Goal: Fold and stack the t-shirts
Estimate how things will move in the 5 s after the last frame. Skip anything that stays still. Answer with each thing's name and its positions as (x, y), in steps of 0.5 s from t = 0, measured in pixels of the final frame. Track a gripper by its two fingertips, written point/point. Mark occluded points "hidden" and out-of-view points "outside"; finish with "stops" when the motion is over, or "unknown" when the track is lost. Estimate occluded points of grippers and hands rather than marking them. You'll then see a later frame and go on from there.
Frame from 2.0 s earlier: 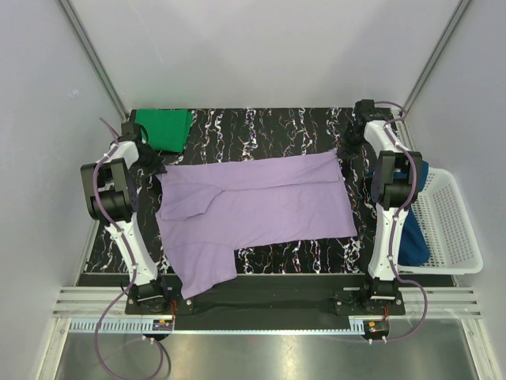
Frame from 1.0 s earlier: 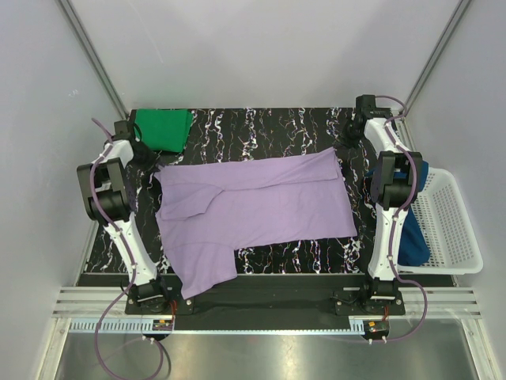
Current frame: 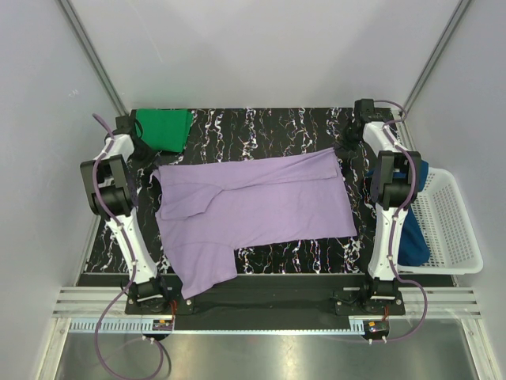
robot's left gripper: (157, 168)/(160, 165) (157, 169)/(160, 166) (151, 175)/(156, 169) (158, 193)/(163, 187) (157, 195)/(162, 190) (161, 210)/(165, 205) (159, 217)/(164, 212) (160, 219)/(164, 215) (162, 216)/(162, 216) (156, 173)/(156, 173) (160, 132)/(160, 132)
robot's right gripper: (336, 148)/(336, 148) (336, 158)/(344, 164) (331, 165)/(338, 173) (332, 172)/(335, 175) (335, 179)/(335, 179) (334, 179)/(334, 179) (334, 178)/(334, 178) (334, 178)/(334, 178) (334, 178)/(334, 178) (335, 148)/(335, 148) (332, 125)/(332, 125)

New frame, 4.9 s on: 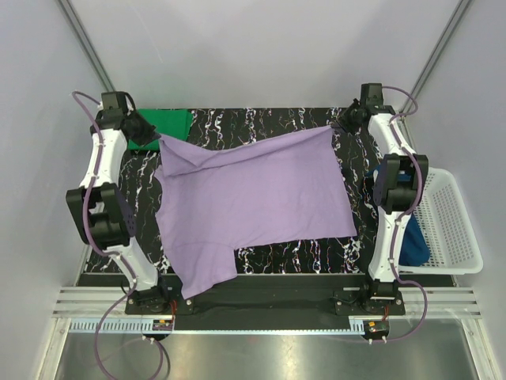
robot's left gripper: (159, 135)/(159, 135) (163, 119)/(163, 119) (164, 116)/(164, 116) (164, 129)/(164, 129) (163, 153)/(163, 153) (158, 162)/(158, 162) (153, 167)/(153, 167) (155, 173)/(155, 173) (155, 176)/(155, 176) (155, 202)/(161, 194) (159, 179)/(165, 171)
robot's right gripper: (333, 127)/(333, 127) (330, 123)/(330, 123) (327, 121)/(327, 121) (327, 137)/(327, 137) (332, 146)/(332, 146) (334, 155)/(334, 155) (336, 162)/(336, 162) (337, 169)/(337, 169) (337, 170)/(337, 170) (337, 170)/(337, 171) (339, 161)/(342, 163)

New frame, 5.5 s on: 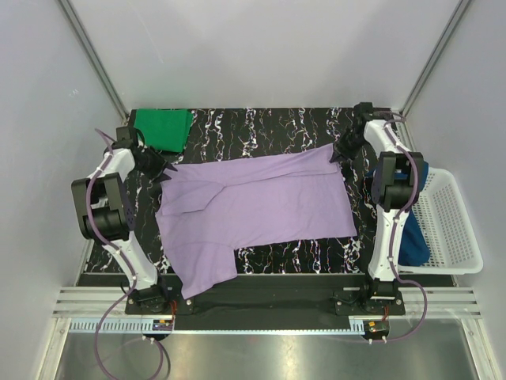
robot's left gripper: (170, 177)/(175, 170) (168, 182)/(174, 175) (173, 170)/(176, 165) (188, 176)/(193, 171) (181, 186)/(187, 181) (182, 192)/(188, 187) (181, 192)/(187, 187) (179, 191)/(186, 186) stops
robot's right gripper: (332, 161)/(332, 161) (333, 174)/(333, 174) (332, 145)/(334, 147) (269, 150)/(277, 156) (213, 175)/(225, 181) (216, 188)/(228, 194) (211, 183)/(222, 190) (201, 177)/(211, 185) (197, 189)/(206, 196) (191, 171)/(199, 179) (207, 197)/(212, 201)

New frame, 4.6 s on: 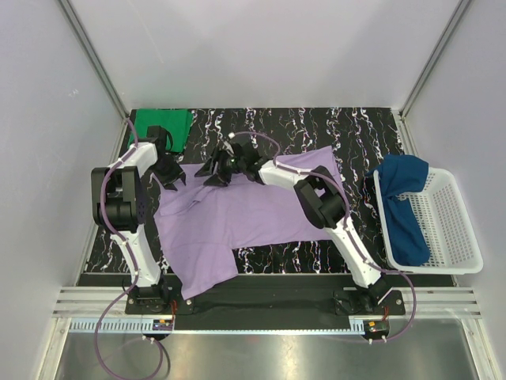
robot's left gripper: (176, 189)/(183, 184) (176, 191)/(183, 186) (176, 194)/(183, 189) (176, 194)/(183, 189) (176, 194)/(183, 189) (170, 188)/(178, 184) (170, 197)/(178, 192) (171, 200)/(179, 195) (170, 200)/(178, 195) (168, 202)/(177, 197) (165, 201)/(174, 197)
robot's right gripper: (196, 177)/(204, 184) (208, 200)/(212, 203) (203, 196)/(206, 198) (204, 196)/(204, 196) (202, 197)/(202, 197) (213, 199)/(214, 200) (209, 203)/(213, 205) (208, 204)/(211, 206) (209, 206)/(209, 206) (207, 204)/(207, 204) (213, 203)/(214, 204)

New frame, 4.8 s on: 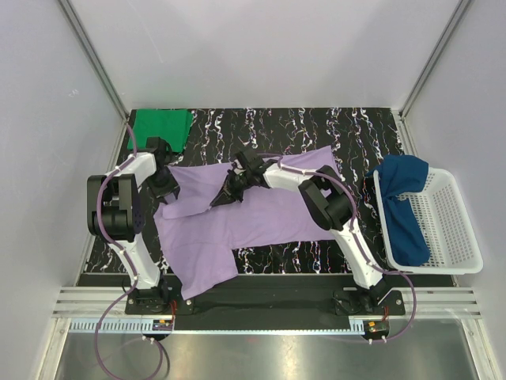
robot's left gripper: (166, 202)/(175, 198) (158, 197)/(170, 190) (160, 221)/(173, 213) (166, 219)/(175, 213) (170, 215)/(171, 214) (169, 210)/(169, 210) (165, 206)/(165, 206) (154, 222)/(165, 213) (171, 231)/(182, 223) (187, 219)/(198, 213) (184, 230)/(193, 225)
robot's right gripper: (212, 206)/(212, 206) (223, 212)/(228, 214) (220, 207)/(227, 210) (215, 212)/(222, 214) (213, 211)/(219, 213) (213, 210)/(213, 210) (213, 206)/(213, 206) (238, 220)/(247, 221) (311, 234)/(327, 236) (348, 226)/(358, 235) (348, 216)/(353, 222)

